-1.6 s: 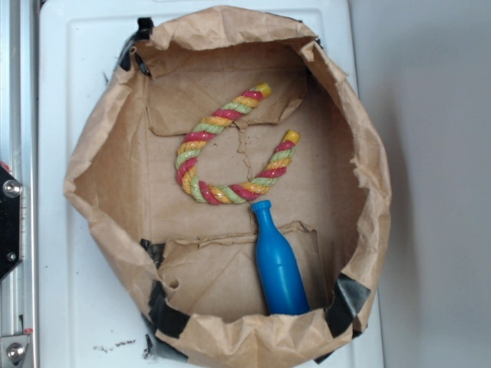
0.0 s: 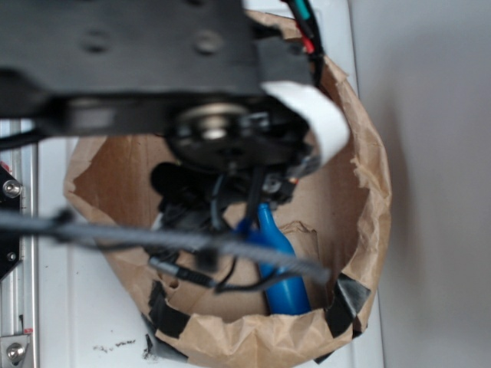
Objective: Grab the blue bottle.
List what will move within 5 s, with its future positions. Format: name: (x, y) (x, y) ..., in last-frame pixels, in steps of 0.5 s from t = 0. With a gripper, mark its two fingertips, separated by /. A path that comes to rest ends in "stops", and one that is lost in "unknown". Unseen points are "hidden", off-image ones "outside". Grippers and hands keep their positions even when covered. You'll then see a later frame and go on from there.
blue plastic bottle: (280, 268) (280, 268) (280, 268) (280, 268) (280, 268) (280, 268) (280, 268) (280, 268) hidden (268, 260) (222, 211)
black robot gripper: (188, 224)/(257, 184) (175, 236)/(233, 184) (135, 261)/(183, 197) (134, 265)/(182, 201) (172, 267)/(226, 211) (219, 270)/(280, 224) (248, 274)/(314, 236) (252, 278)/(313, 246) (260, 274)/(300, 255) (249, 267)/(292, 250) (198, 219)/(244, 199)

